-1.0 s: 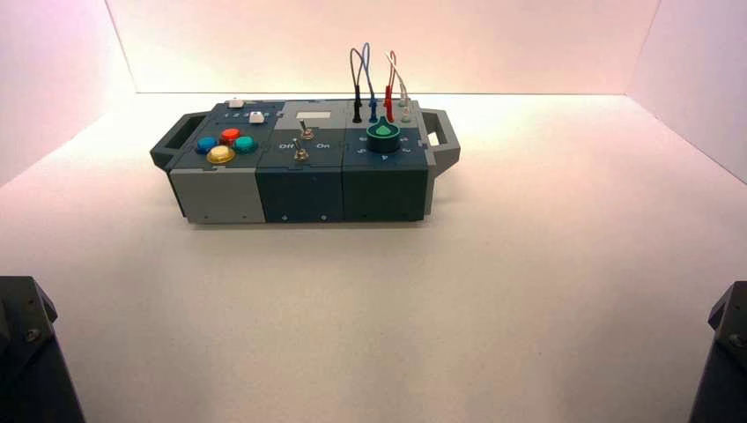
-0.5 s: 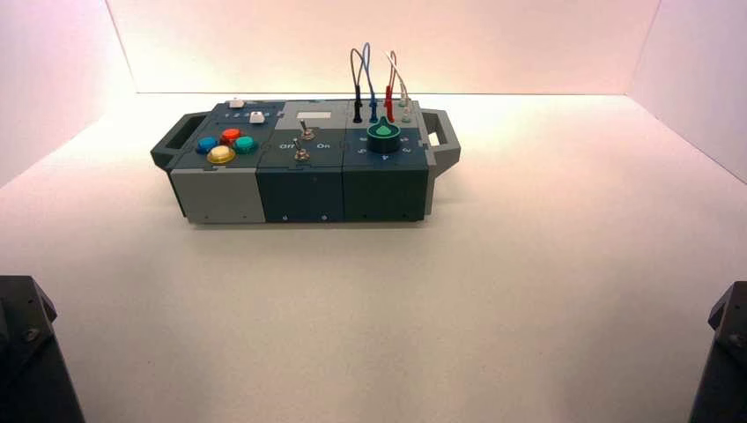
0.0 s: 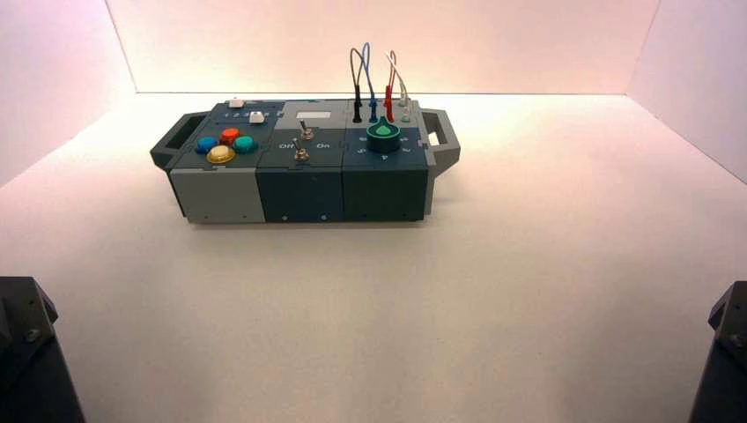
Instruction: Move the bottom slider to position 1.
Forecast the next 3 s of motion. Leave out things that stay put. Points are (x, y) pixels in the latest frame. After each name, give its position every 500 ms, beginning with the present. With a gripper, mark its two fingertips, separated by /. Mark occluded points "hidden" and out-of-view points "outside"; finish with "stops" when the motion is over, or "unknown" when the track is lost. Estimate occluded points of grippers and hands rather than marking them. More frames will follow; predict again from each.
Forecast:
white slider knob: (257, 118) (257, 118) (257, 118) (257, 118) (253, 118) (240, 117) (223, 118)
robot's left gripper: outside (278, 35)/(278, 35) (265, 71)/(265, 71) (270, 92)/(270, 92) (273, 107)/(273, 107) (253, 107)/(253, 107) (232, 114)/(232, 114)

